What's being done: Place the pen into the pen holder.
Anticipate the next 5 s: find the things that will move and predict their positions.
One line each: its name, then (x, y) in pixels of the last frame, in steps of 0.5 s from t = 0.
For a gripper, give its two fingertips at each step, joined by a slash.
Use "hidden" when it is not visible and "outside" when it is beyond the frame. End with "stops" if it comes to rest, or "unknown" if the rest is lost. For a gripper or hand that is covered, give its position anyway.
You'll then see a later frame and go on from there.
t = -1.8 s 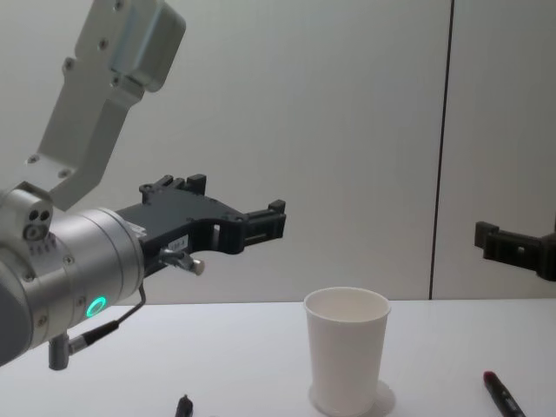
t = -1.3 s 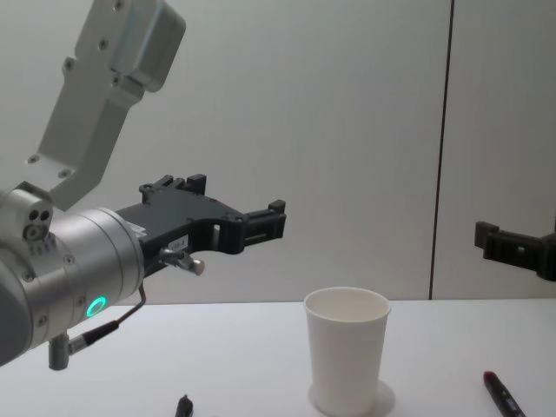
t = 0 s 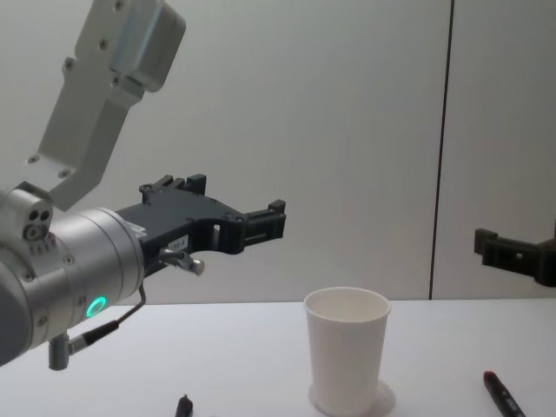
black marker with red ends: (513, 410) (513, 410) (513, 410) (513, 410) (513, 410) (513, 410) (511, 410) (509, 411) (510, 406) (512, 373) (508, 317)
right gripper: (481, 239)/(554, 229) (480, 266)/(554, 253) (481, 296)/(554, 282) (488, 334)/(554, 319) (483, 362)/(554, 353) (473, 381)/(549, 375) (474, 396)/(538, 392) (489, 405)/(519, 402) (496, 402)/(513, 399) (497, 367)/(515, 364) (495, 311)/(514, 305)

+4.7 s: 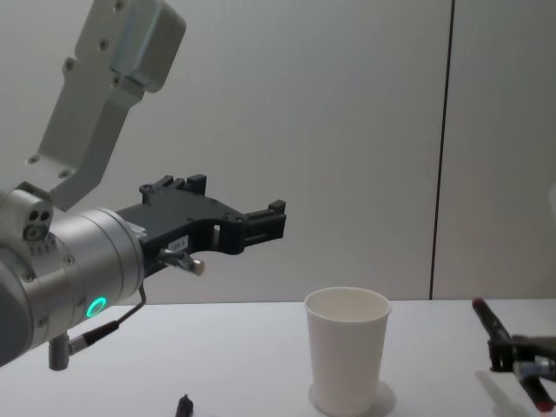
black marker with red ends: (511, 354) (506, 292) (481, 226) (415, 194) (360, 183) (336, 200) (332, 212) (328, 225) (327, 235) (329, 252) (332, 295)
right gripper: (497, 347)/(516, 343) (494, 287)/(513, 280) (470, 222)/(490, 214) (405, 193)/(425, 185) (352, 184)/(371, 175) (328, 200)/(347, 191) (324, 212)/(342, 203) (320, 225)/(337, 216) (319, 235)/(337, 225) (320, 240)/(339, 232) (312, 248)/(343, 237)

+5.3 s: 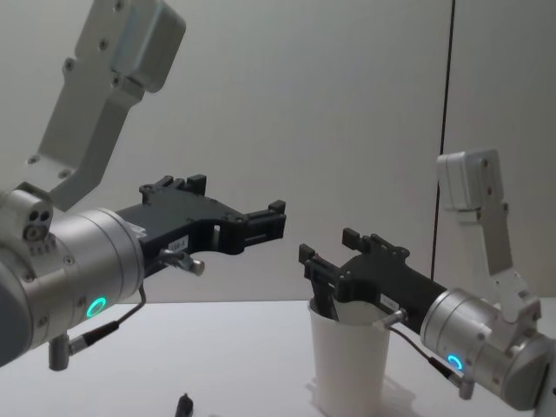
left gripper: (198, 181)/(278, 207) (198, 181)/(278, 207) (198, 181)/(278, 207) (198, 181)/(278, 207) (198, 181)/(278, 207) (198, 181)/(278, 207) (194, 191)/(273, 216) (174, 229)/(253, 249) (152, 281)/(231, 296) (144, 326)/(221, 340) (135, 370)/(210, 383)
right gripper: (305, 253)/(349, 236) (334, 228)/(387, 216) (364, 202)/(425, 195) (394, 177)/(462, 175) (456, 189)/(526, 191) (497, 206)/(554, 211) (510, 212)/(554, 218) (514, 214)/(554, 219) stops

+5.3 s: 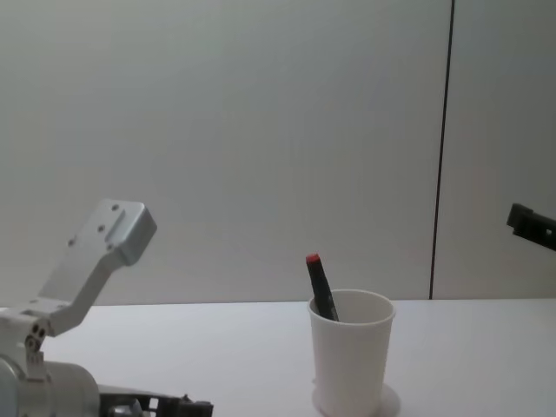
black ballpoint pen: (182, 415) (182, 415) (182, 415) (177, 415) (172, 415) (164, 362) (182, 292) (220, 221) (268, 171) (288, 160) (309, 148)
left gripper: (130, 397)/(204, 409) (133, 414)/(201, 415) (151, 415)/(190, 415) (156, 415)/(181, 415) (161, 415)/(171, 415) (160, 356)/(175, 362) (175, 282)/(191, 289) (211, 212)/(227, 220) (257, 164)/(272, 173) (276, 153)/(291, 162) (295, 142)/(311, 152)

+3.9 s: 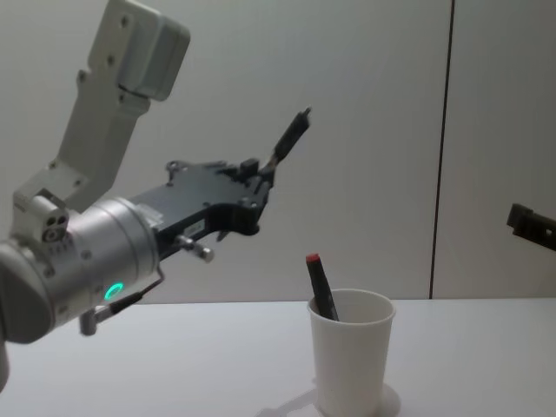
black ballpoint pen: (264, 174) (284, 162) (305, 151) (314, 145) stops
left gripper: (253, 166)/(268, 175) (272, 155)/(288, 164) (291, 144)/(307, 154) (300, 139)/(316, 149) stops
right gripper: (515, 215)/(554, 220) (515, 215)/(554, 220) (514, 215)/(554, 220) (503, 201)/(554, 209) (477, 170)/(542, 187) (447, 123)/(503, 153) (421, 80)/(464, 123) (394, 70)/(433, 115) (368, 83)/(404, 121) (343, 95)/(375, 128) (329, 103)/(353, 126)

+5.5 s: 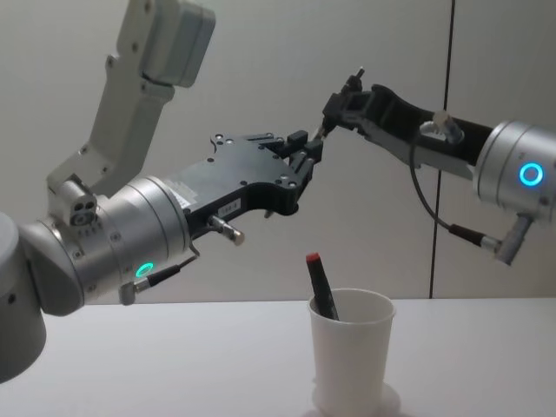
black ballpoint pen: (314, 142) (314, 137) (317, 136) (351, 137) (392, 145) (409, 175) (407, 215) (380, 279) (353, 332) stops
left gripper: (301, 137)/(317, 147) (299, 134)/(326, 149) (286, 127)/(341, 158) (278, 123)/(347, 163) stops
right gripper: (331, 105)/(341, 114) (330, 99)/(341, 106) (334, 96)/(345, 103) (364, 100)/(374, 106) (401, 112)/(412, 116) (414, 144)/(426, 146) (412, 172)/(426, 172) (395, 192)/(423, 189) (379, 197)/(427, 194) (375, 196)/(431, 192) (372, 194)/(435, 190)

